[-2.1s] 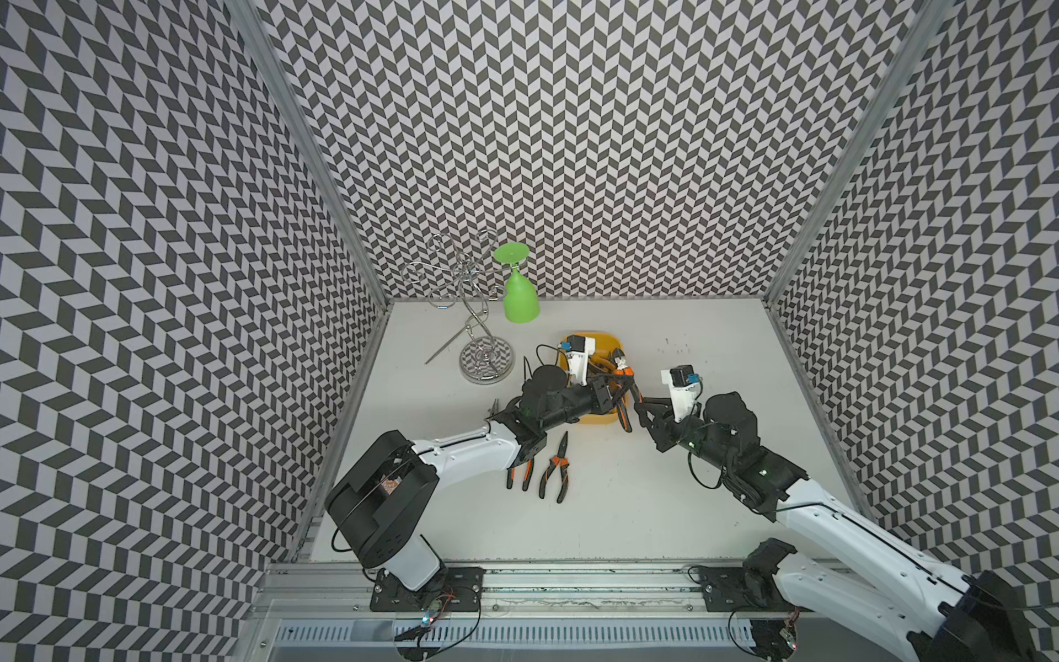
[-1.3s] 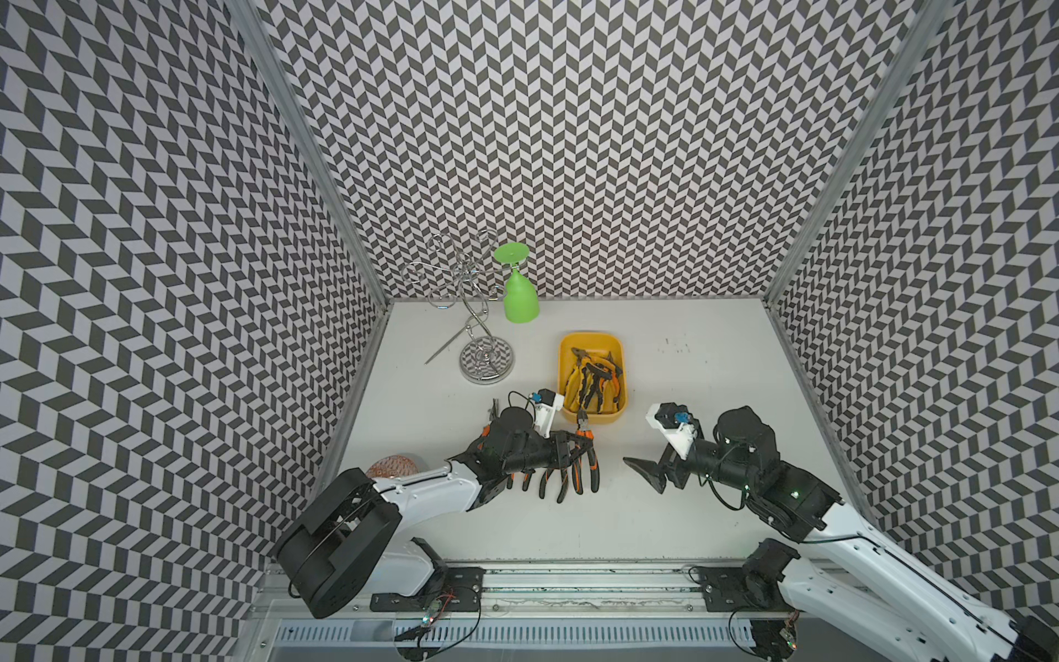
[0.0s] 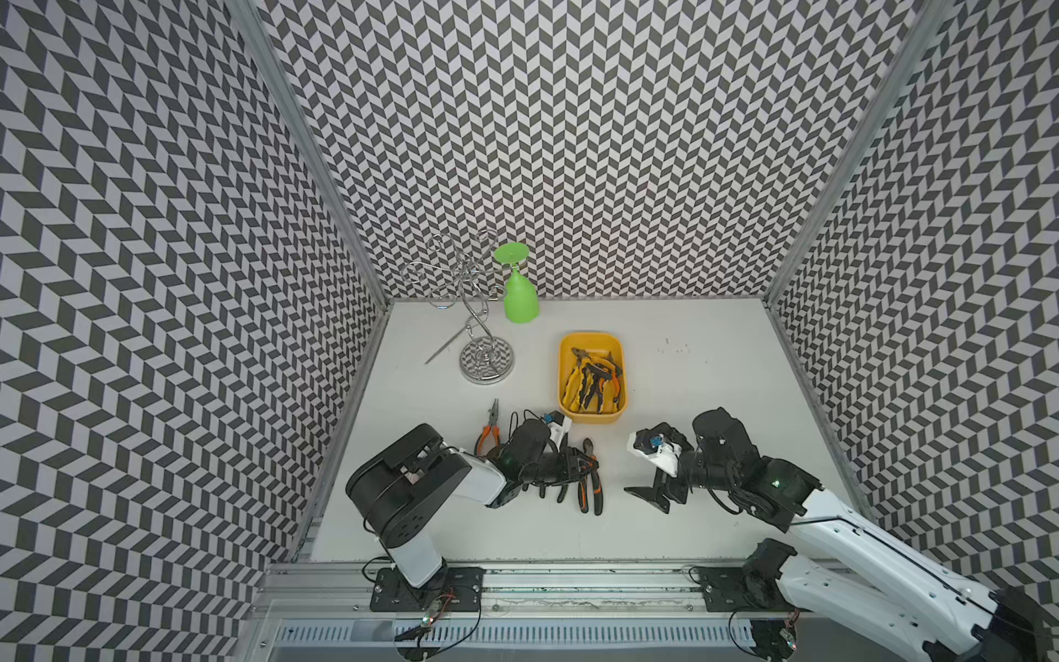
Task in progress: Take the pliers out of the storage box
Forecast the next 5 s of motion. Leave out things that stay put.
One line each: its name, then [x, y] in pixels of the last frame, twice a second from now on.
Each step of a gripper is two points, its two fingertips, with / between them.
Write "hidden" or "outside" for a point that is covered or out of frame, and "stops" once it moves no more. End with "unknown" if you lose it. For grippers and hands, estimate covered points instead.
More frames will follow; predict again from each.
amber and black combination pliers: [599, 376] [599, 376] [599, 376] [599, 376] [599, 376] [602, 375] [609, 376] [637, 390] [667, 417] [649, 446] [632, 475]
robot's left gripper: [588, 468]/[597, 465] [573, 463]/[593, 458] [561, 429]/[592, 439] [554, 413]/[582, 451] [554, 426]/[577, 470] [552, 423]/[576, 466] [549, 417]/[578, 450] [554, 416]/[578, 457] [563, 423]/[582, 467] stops
robot's right gripper: [625, 490]/[636, 442] [623, 463]/[644, 419] [611, 401]/[648, 379] [594, 371]/[618, 362] [590, 364]/[606, 358] [590, 371]/[595, 368] [601, 381]/[606, 378] [633, 399]/[640, 397] [658, 427]/[665, 426] [632, 483]/[639, 482] [625, 495]/[632, 494]

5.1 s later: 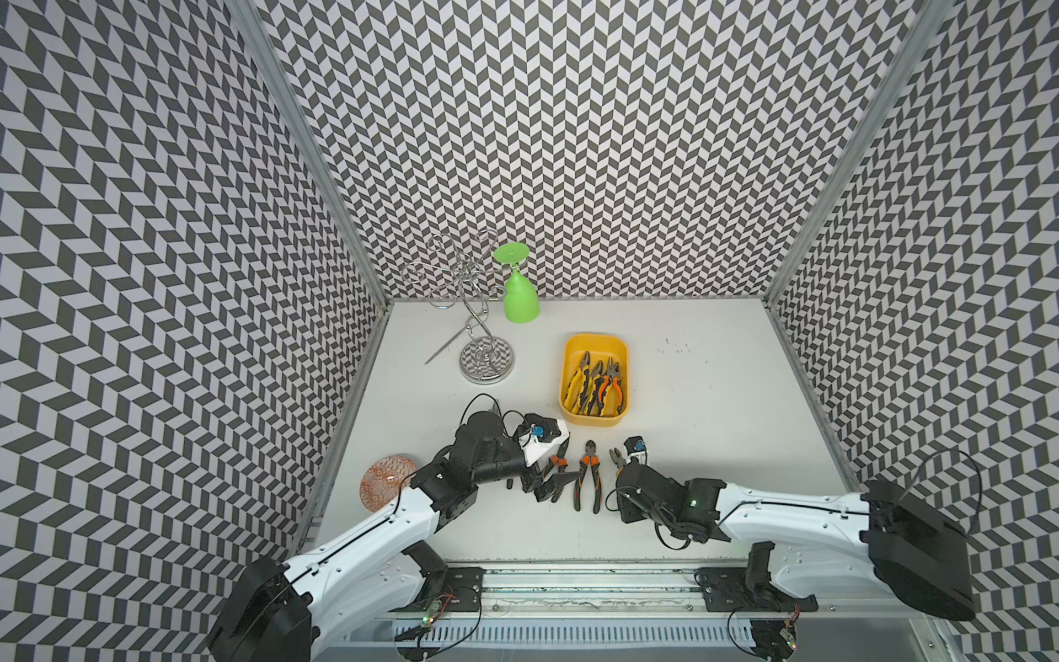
orange long-nose pliers: [612, 387] [612, 387] [612, 387] [612, 387] [612, 387] [612, 387] [612, 387] hidden hidden [632, 376] [655, 430]
robot's right gripper: [619, 492]/[626, 491] [605, 494]/[628, 488] [612, 476]/[647, 469] [611, 482]/[632, 477] [601, 462]/[636, 458] [612, 381]/[635, 382] [595, 392]/[612, 392] [599, 400]/[607, 399] [606, 398]/[611, 398] [625, 397]/[630, 395] [648, 454]/[653, 452]

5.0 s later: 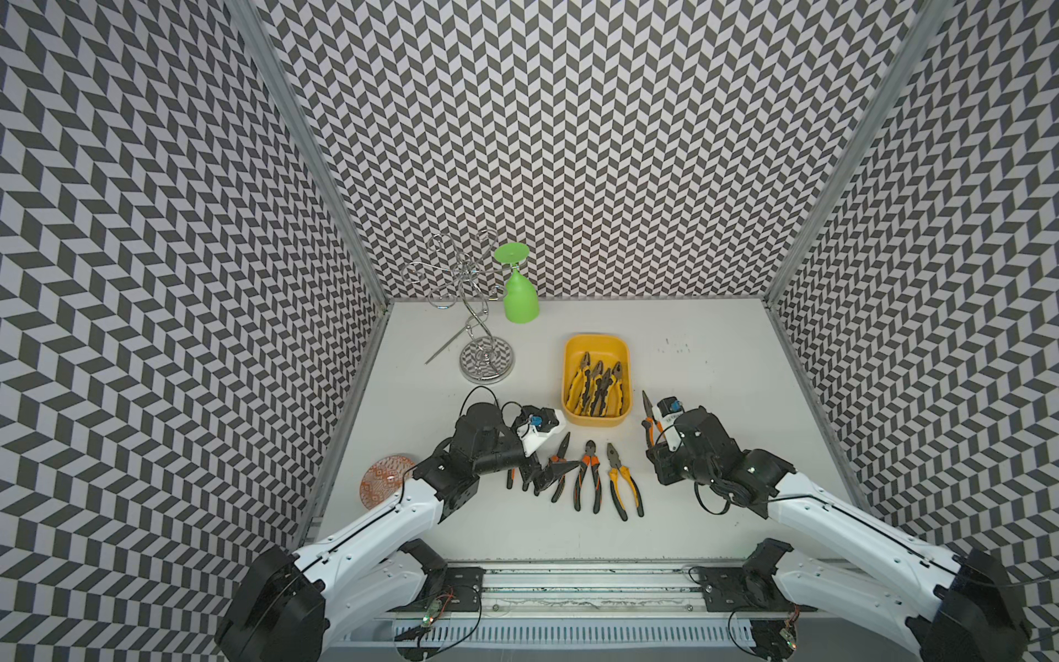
orange long-nose pliers: [655, 430] [656, 443] [657, 456] stops
yellow and black combination pliers: [579, 382] [579, 382] [579, 382] [579, 382] [579, 382] [580, 383] [581, 384] [587, 376] [637, 394] [683, 420] [677, 425]
robot's left gripper: [560, 419]/[578, 463] [561, 420]/[579, 464] [561, 420]/[579, 464] [562, 421]/[579, 464] [558, 415]/[576, 459] [548, 416]/[569, 460] [544, 417]/[567, 460] [546, 418]/[568, 460] [557, 416]/[577, 458] [575, 402]/[593, 443] [577, 400]/[594, 440]
robot's right gripper: [648, 454]/[653, 452] [646, 486]/[652, 485] [638, 490]/[657, 488] [633, 455]/[665, 453] [597, 384]/[618, 384] [575, 384]/[590, 385] [582, 391]/[588, 391] [594, 381]/[600, 381] [660, 389]/[667, 387] [696, 432]/[703, 429] [691, 441]/[697, 438]

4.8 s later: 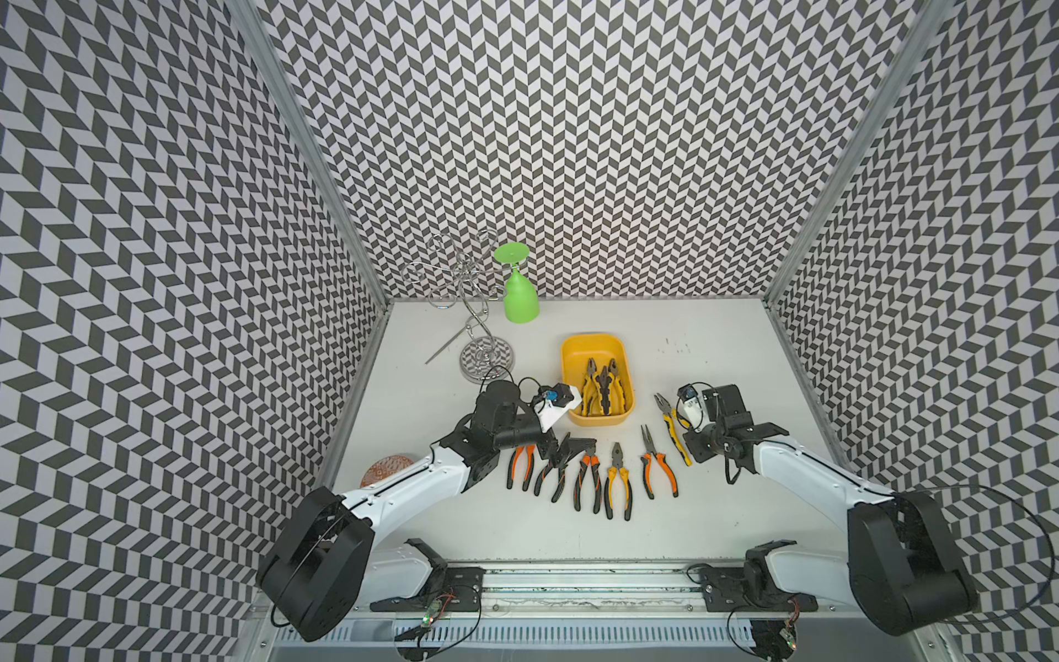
yellow and black combination pliers: [678, 427] [676, 423] [676, 423] [677, 424] [676, 415] [680, 406] [684, 407] [685, 418] [682, 428] stops
robot's right gripper: [692, 436]/[698, 433] [683, 435]/[691, 430] [672, 419]/[690, 409] [648, 405]/[664, 397] [653, 394]/[656, 393] [659, 400]/[673, 395] [670, 407]/[682, 403] [672, 421]/[678, 419] [671, 432]/[677, 430] [666, 441]/[673, 440] [654, 430]/[692, 420]

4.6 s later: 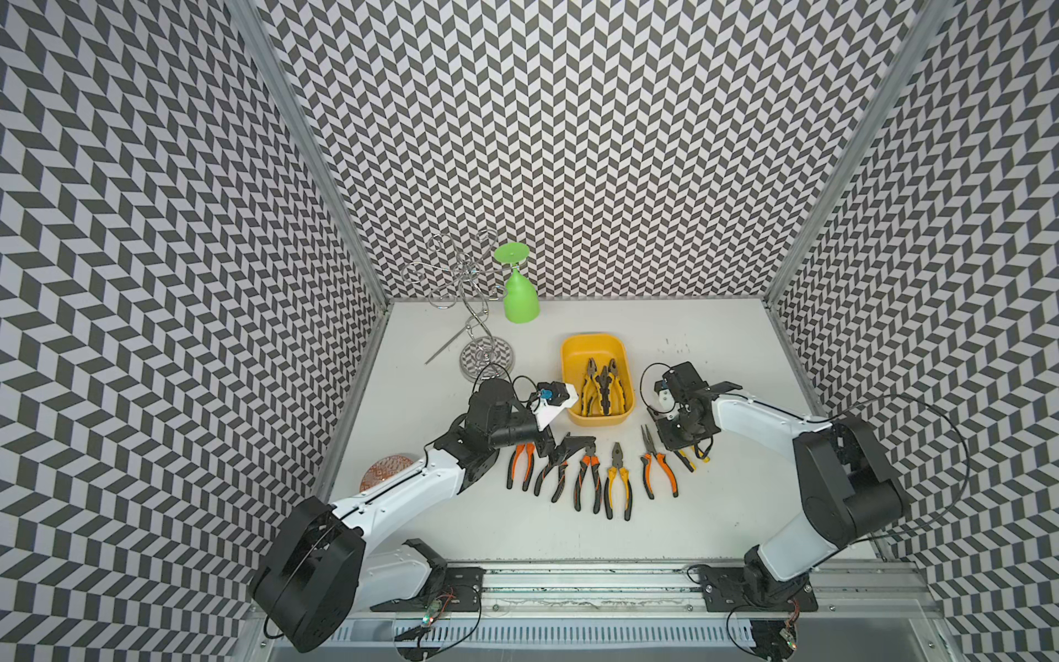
yellow and black long-nose pliers: [591, 387] [591, 387] [591, 387] [591, 387] [591, 387] [591, 387] [596, 380] [601, 373] [606, 366] [637, 370] [649, 377]
robot's left gripper: [577, 397]/[594, 439] [577, 398]/[595, 438] [572, 364]/[602, 385] [590, 366]/[613, 369] [589, 383]/[599, 385] [582, 387]/[595, 390] [584, 389]/[593, 391] [584, 391]/[589, 392] [597, 366]/[602, 368] [629, 374]/[634, 376] [627, 374]/[641, 382]
robot's right gripper: [666, 442]/[674, 440] [656, 423]/[694, 413] [669, 388]/[712, 382] [665, 390]/[704, 387] [658, 392]/[694, 386] [657, 391]/[693, 384] [659, 390]/[695, 383] [656, 390]/[691, 384] [640, 361]/[662, 365] [634, 362]/[644, 365] [639, 368]/[644, 370]

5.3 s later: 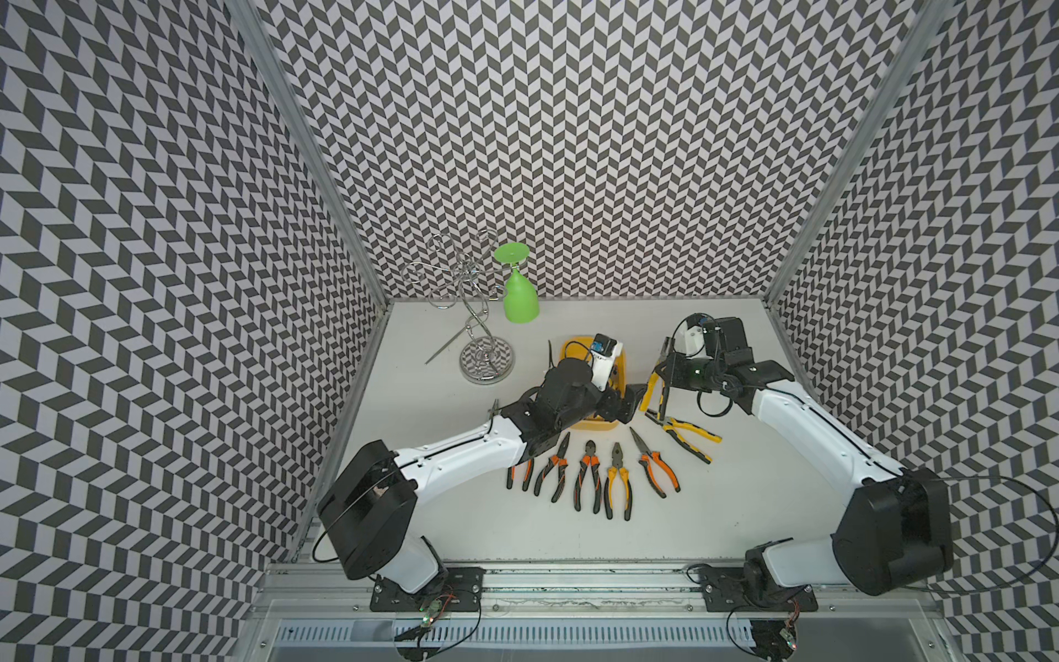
yellow and black long-nose pliers: [659, 381] [682, 393] [705, 405] [710, 408] [711, 410] [719, 412] stops
robot's left gripper: [609, 367]/[645, 387] [602, 401]/[627, 442] [603, 408]/[621, 456] [602, 408]/[620, 457] [597, 405]/[619, 449] [594, 398]/[619, 437] [583, 381]/[615, 406] [587, 372]/[611, 378] [597, 394]/[614, 401] [598, 400]/[603, 402] [589, 386]/[595, 388]
robot's right gripper: [659, 368]/[665, 370] [710, 380]/[718, 380] [709, 388]/[716, 385] [700, 403]/[716, 395] [683, 394]/[710, 391] [694, 412]/[705, 414] [688, 402]/[714, 408] [681, 372]/[713, 374] [680, 372]/[712, 373] [679, 372]/[711, 373] [674, 369]/[704, 370]

